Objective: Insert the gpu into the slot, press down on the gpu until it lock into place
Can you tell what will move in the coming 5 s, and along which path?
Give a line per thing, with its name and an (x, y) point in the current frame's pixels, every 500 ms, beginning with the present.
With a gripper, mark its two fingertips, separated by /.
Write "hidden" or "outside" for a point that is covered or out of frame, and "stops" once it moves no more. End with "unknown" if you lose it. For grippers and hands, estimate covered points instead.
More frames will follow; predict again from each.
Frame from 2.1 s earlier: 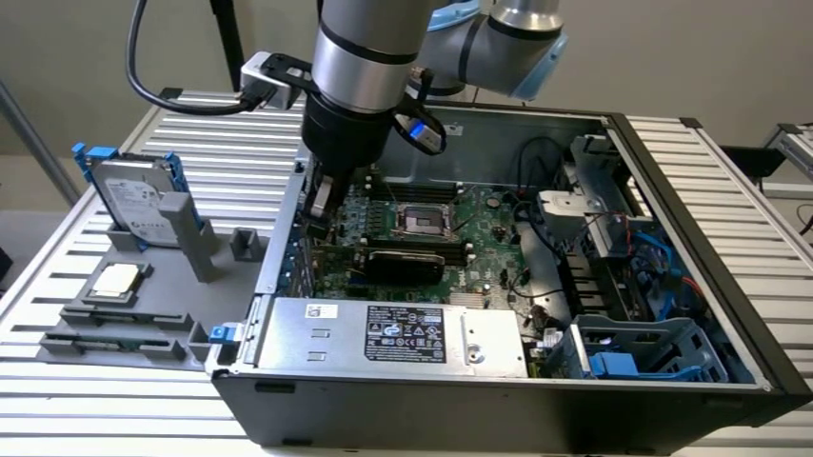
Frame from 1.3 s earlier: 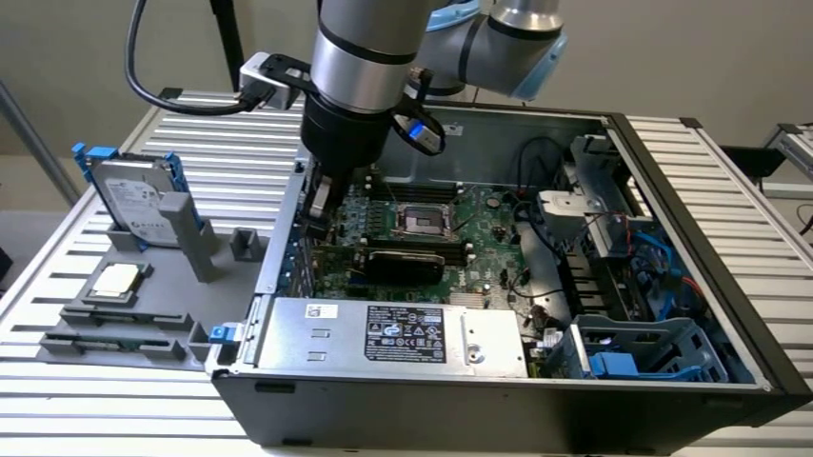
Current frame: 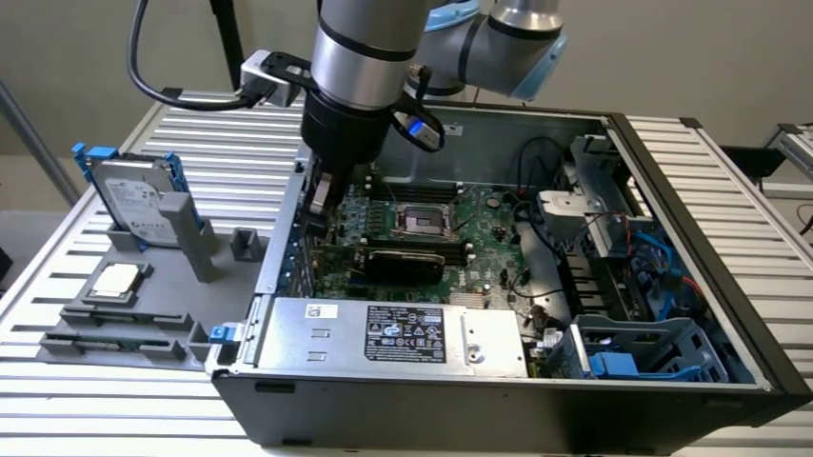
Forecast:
gripper: (317, 230)/(317, 231) (317, 230)/(317, 230) (316, 229)/(316, 229) (315, 228)/(315, 228) (315, 227)/(315, 227) (315, 227)/(315, 228) (314, 228)/(314, 228) (318, 228)/(318, 228) (328, 228)/(328, 228) (342, 228)/(342, 229) (357, 230)/(357, 230)

